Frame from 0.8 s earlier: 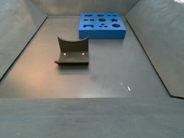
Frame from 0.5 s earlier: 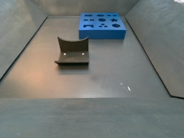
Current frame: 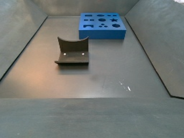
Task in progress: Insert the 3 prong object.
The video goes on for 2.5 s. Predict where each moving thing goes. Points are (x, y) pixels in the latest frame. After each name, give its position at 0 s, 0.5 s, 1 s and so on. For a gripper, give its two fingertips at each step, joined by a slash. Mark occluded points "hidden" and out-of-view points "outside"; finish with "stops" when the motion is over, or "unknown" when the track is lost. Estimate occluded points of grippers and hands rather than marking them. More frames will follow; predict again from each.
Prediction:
red three-prong peg: hidden (101, 1) (104, 6) (106, 12) (104, 14) (103, 17)
robot gripper: outside outside (100, 3)/(111, 5) (102, 10)/(113, 12) (100, 13)/(110, 14) (99, 16)/(109, 17)

